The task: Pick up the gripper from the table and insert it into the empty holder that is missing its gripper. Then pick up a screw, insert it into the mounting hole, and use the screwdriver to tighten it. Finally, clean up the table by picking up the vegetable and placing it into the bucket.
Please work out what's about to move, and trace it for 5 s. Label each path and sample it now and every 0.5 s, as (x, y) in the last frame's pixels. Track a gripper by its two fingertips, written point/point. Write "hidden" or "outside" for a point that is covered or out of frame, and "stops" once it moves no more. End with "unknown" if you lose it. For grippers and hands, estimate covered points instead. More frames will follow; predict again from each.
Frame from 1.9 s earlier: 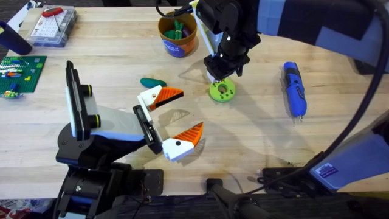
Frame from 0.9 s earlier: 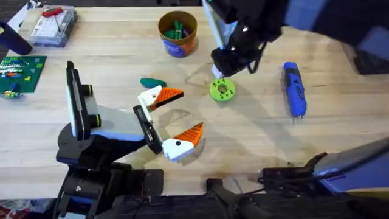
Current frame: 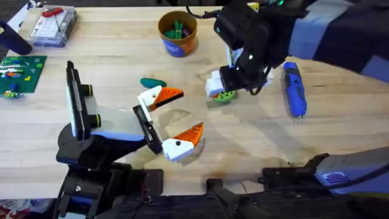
robot's right gripper: (218, 95)/(247, 90) (215, 94)/(239, 90) (214, 94)/(235, 91) (217, 94)/(233, 91) (220, 93)/(231, 91) (220, 92)/(228, 91) (221, 92)/(227, 91) (222, 92)/(225, 92) (224, 92)/(224, 92) (225, 92)/(225, 92) (226, 75)/(226, 75)

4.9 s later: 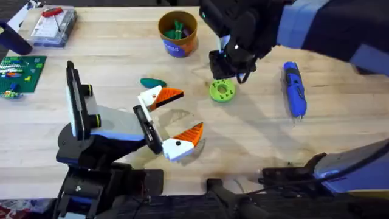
small black screw: hidden hidden (231, 47) (200, 48) hidden hidden hidden hidden hidden hidden hidden
robot's right gripper: (224, 77)/(224, 77) (235, 58)/(235, 58) (235, 44)/(235, 44) (204, 45)/(204, 45) (176, 78)/(176, 78) (162, 86)/(162, 86) (161, 89)/(161, 89) (161, 89)/(161, 89) (160, 92)/(160, 92) (159, 91)/(159, 91) (156, 90)/(156, 90)

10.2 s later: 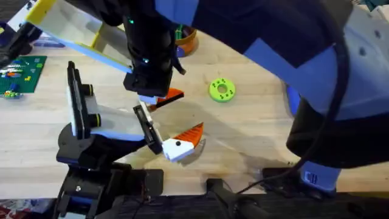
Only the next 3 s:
robot's right gripper: (157, 96)/(157, 96) (157, 96)/(157, 96) (156, 96)/(156, 96) (156, 96)/(156, 96) (155, 109)/(166, 75) (144, 107)/(157, 69) (152, 80)/(171, 43)

